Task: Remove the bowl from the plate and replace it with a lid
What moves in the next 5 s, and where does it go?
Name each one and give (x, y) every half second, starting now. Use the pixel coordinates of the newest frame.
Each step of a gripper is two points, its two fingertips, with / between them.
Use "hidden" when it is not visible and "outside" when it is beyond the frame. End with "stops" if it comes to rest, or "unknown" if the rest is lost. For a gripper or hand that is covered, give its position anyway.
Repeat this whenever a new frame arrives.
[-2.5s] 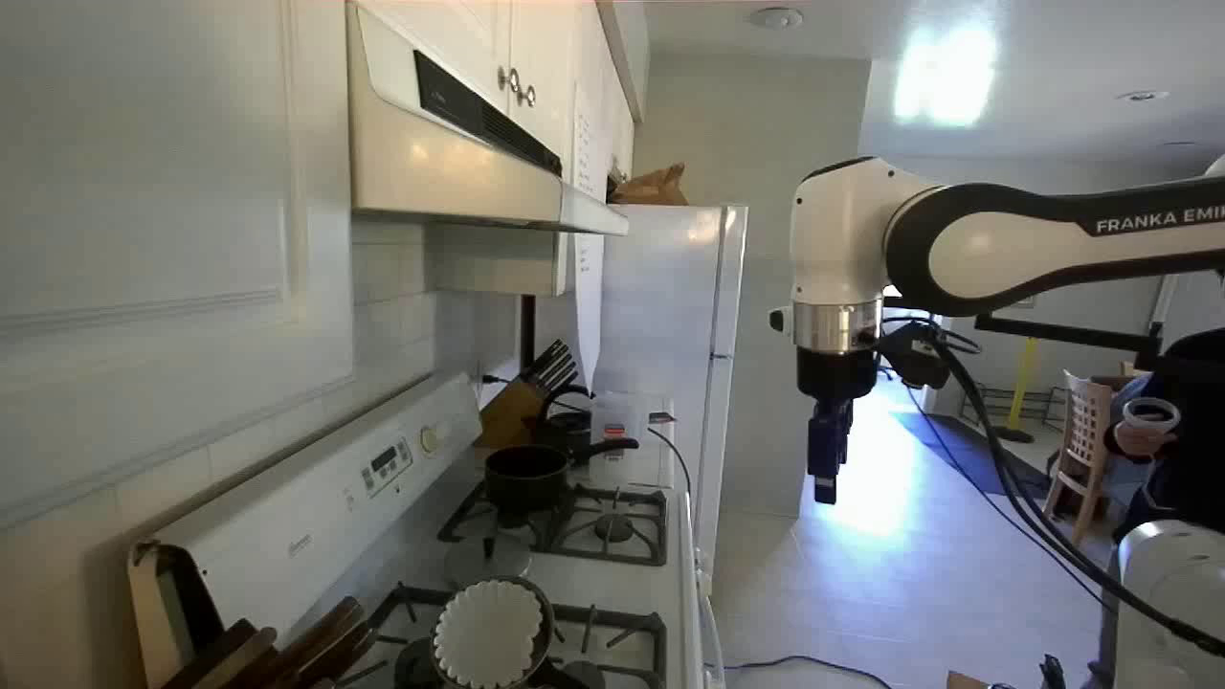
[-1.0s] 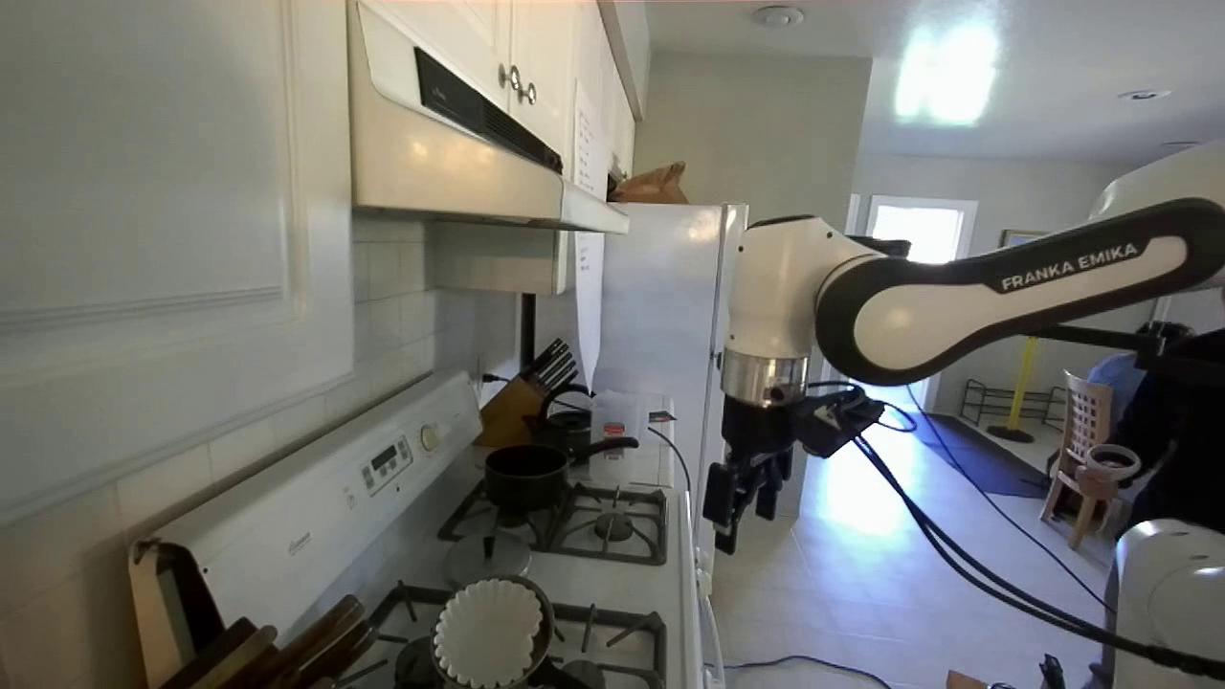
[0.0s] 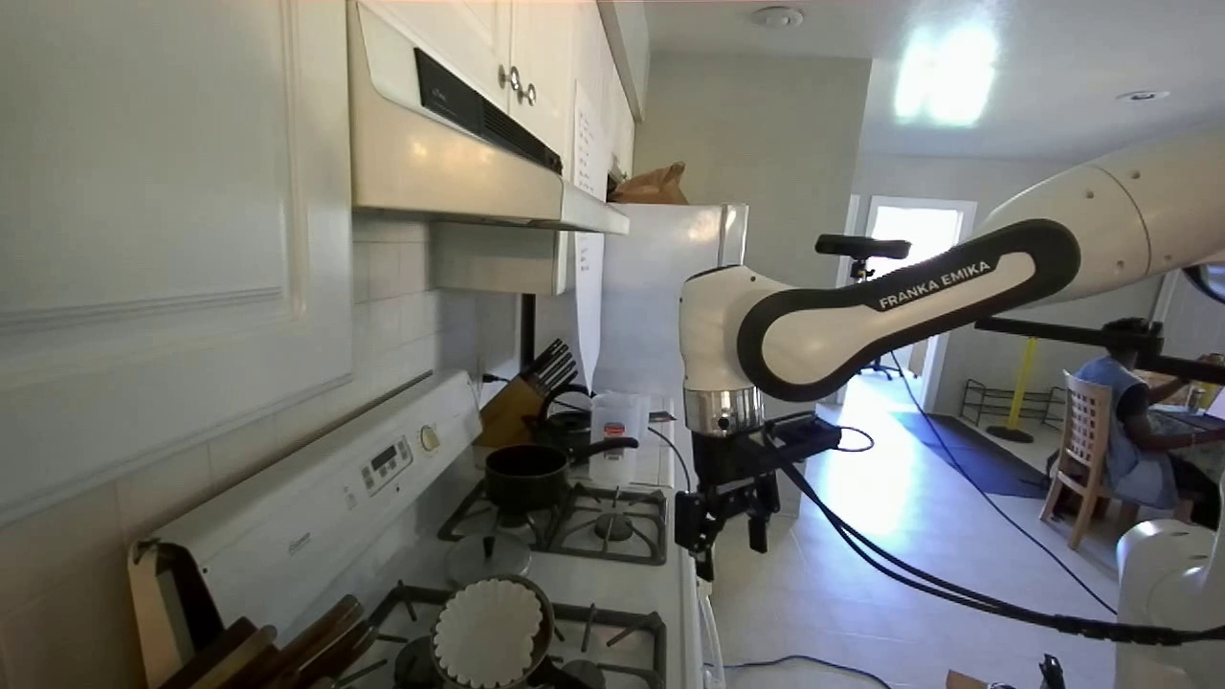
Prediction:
gripper: (756, 548)/(707, 574) (733, 575)/(678, 586) (712, 583)/(671, 595) (688, 600)/(665, 626) (674, 615)/(650, 642) (657, 636)/(632, 659) (627, 654)/(600, 679) (591, 680)/outside (587, 665)/outside outside outside

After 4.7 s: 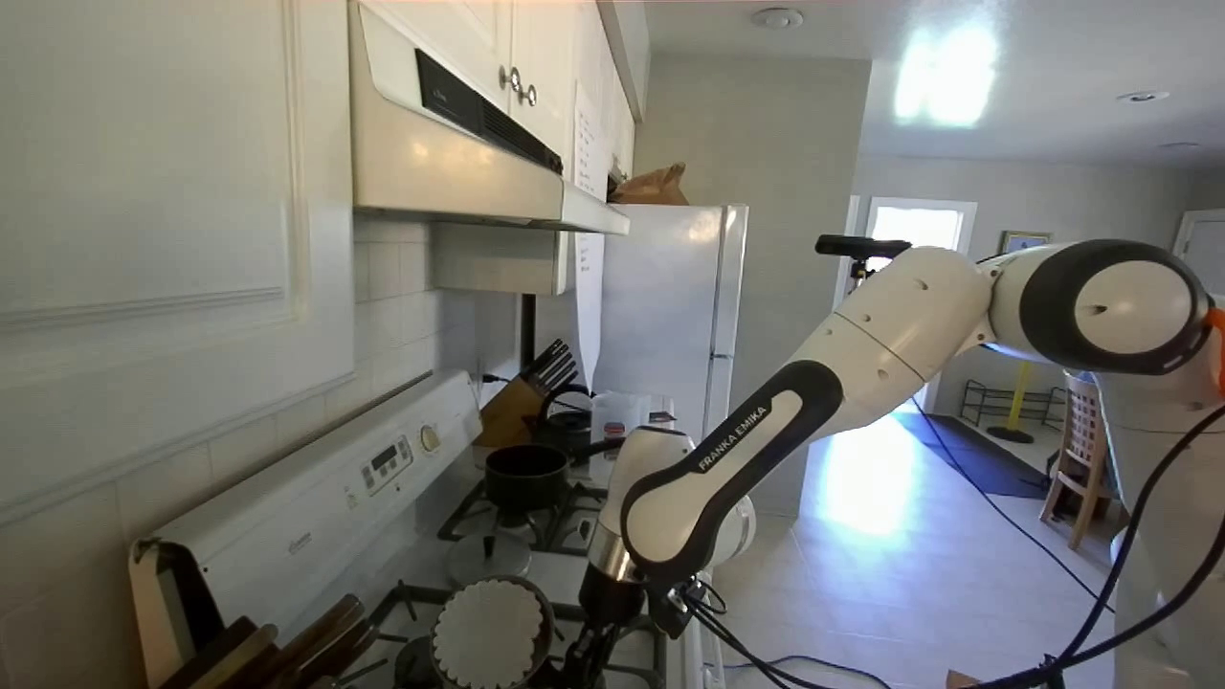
white scalloped bowl: (488, 633) (482, 610) (480, 591) (481, 599) (460, 614) (453, 616) (461, 610) (461, 606) (458, 604) (444, 612) (440, 616)
metal saucepan: (494, 643) (490, 618) (489, 602) (489, 612) (468, 629) (460, 632) (467, 626) (467, 623) (464, 621) (450, 629) (446, 633)
gripper: outside (572, 680)/(565, 687) (561, 656)/(552, 661) (564, 658)/(552, 659) (526, 658)/(513, 657) (519, 673)/(504, 672) (526, 668)/(511, 667) (520, 664)/(506, 663) (511, 654)/(497, 654) (496, 671)/(482, 671) (500, 666)/(477, 667)

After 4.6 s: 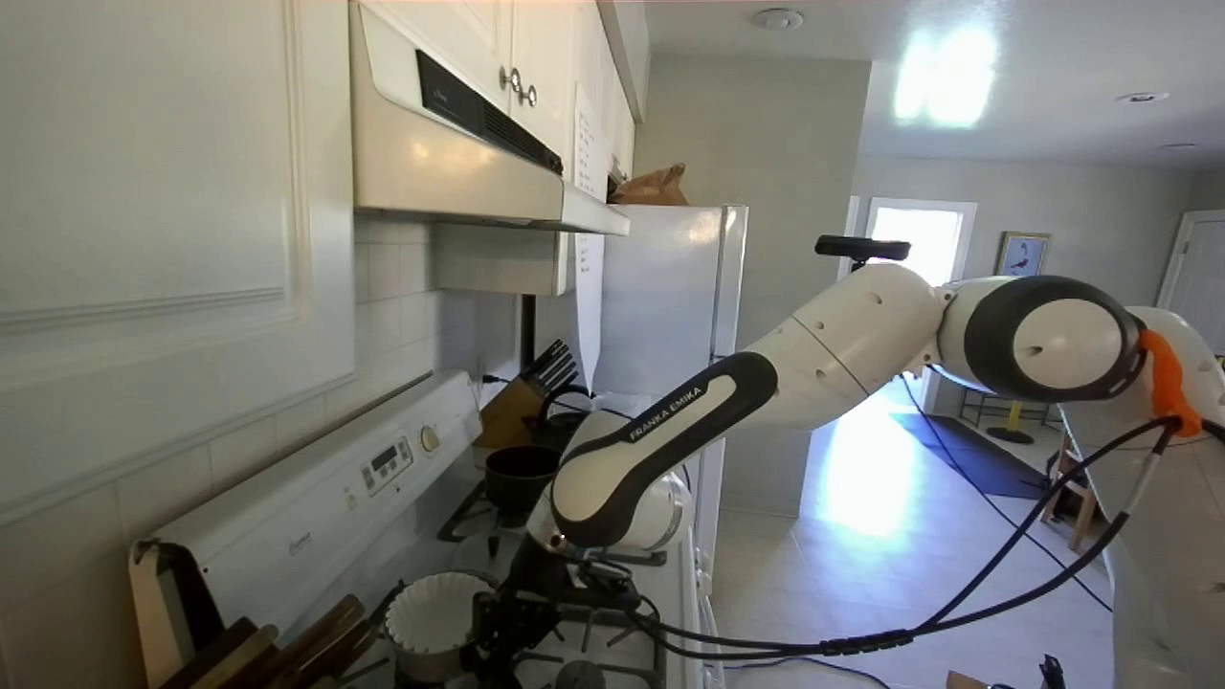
gripper: (494, 672)/(480, 672) (506, 660)/(476, 661) (545, 616)/(493, 615) (555, 567)/(511, 582) (534, 571)/(486, 593) (508, 573)/(457, 595) (507, 567)/(457, 589) (490, 564)/(444, 589) (470, 560)/(426, 587) (469, 570)/(424, 598) (468, 574)/(426, 602)

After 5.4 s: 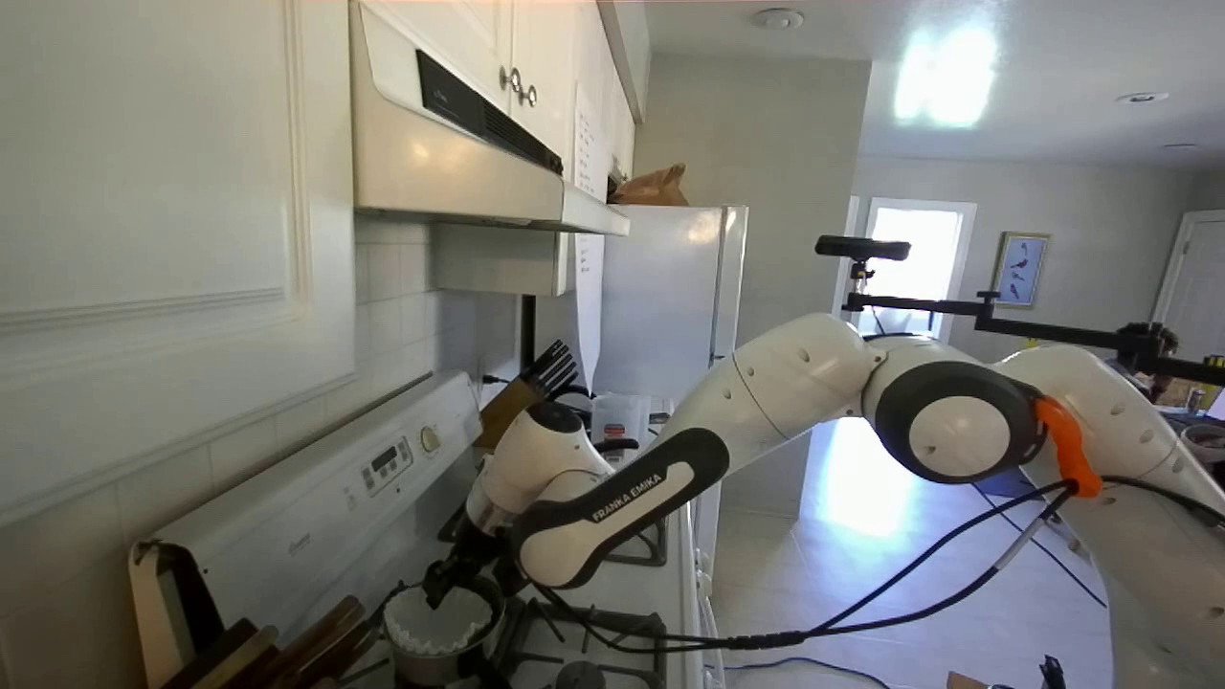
white scalloped bowl: (438, 620) (438, 622) (437, 620) (431, 592) (427, 563) (441, 584) (452, 620) (454, 675) (427, 687) hidden hidden
gripper: (459, 583)/(432, 601) (447, 587)/(443, 590) (445, 587)/(444, 587) (447, 537)/(447, 537) (451, 508)/(451, 508) (465, 525)/(464, 525) (485, 572)/(484, 572) (475, 634)/(475, 634) (434, 673)/(434, 673) outside (436, 674)/(401, 682)

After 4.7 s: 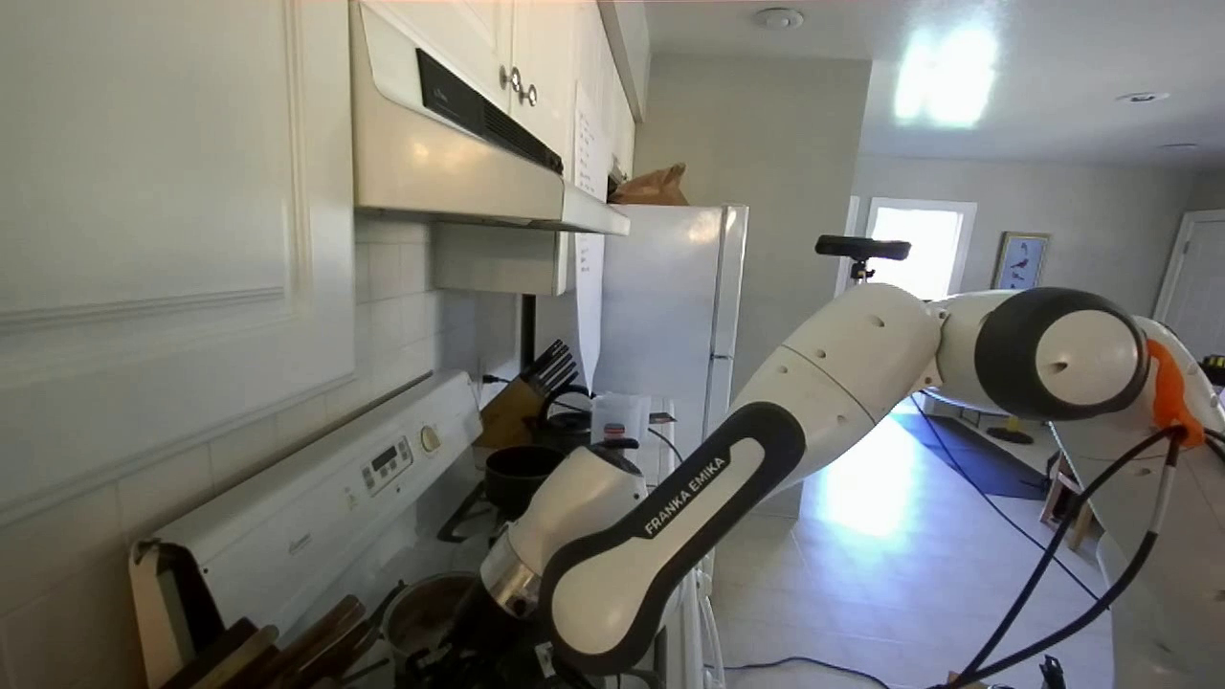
glass lid with black knob: (488, 561) (488, 561) (488, 561) (488, 561) (488, 561) (488, 561) (488, 561) (488, 561) (488, 561) (479, 546) (458, 512)
gripper: outside (448, 617)/(400, 619) (493, 516)/(445, 514) (528, 486)/(483, 495) (535, 521)/(490, 537) (528, 526)/(483, 541) (518, 531)/(472, 546) (512, 535)/(474, 546) (498, 541)/(484, 546) (490, 531)/(478, 535) (471, 486)/(458, 489)

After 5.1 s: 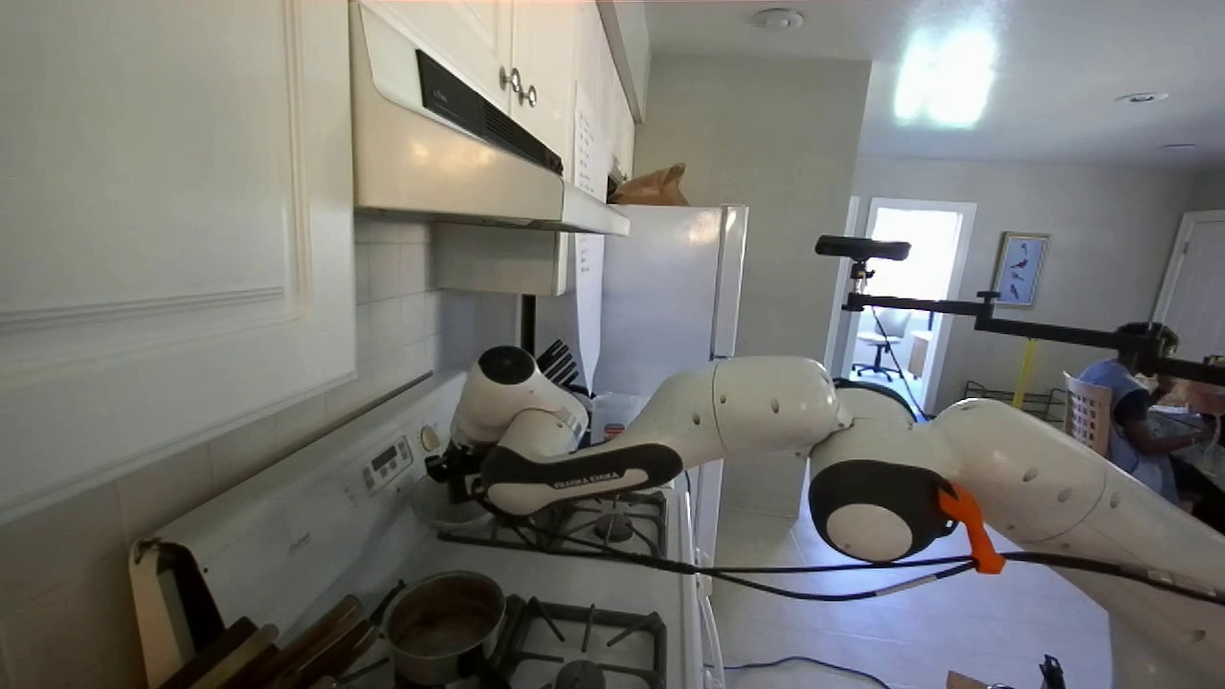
glass lid with black knob: (452, 501) (447, 488) (484, 494) (478, 536) (472, 565) (462, 584) (455, 596) (445, 602) stops
gripper: (465, 479)/(452, 482) (454, 465)/(441, 468) (491, 472)/(478, 476) (483, 513)/(470, 518) (478, 540)/(464, 546) (471, 553)/(456, 560) (464, 565)/(449, 572) (452, 569)/(437, 577) (450, 573)/(435, 581) (455, 578)/(440, 585) (467, 575)/(440, 590)

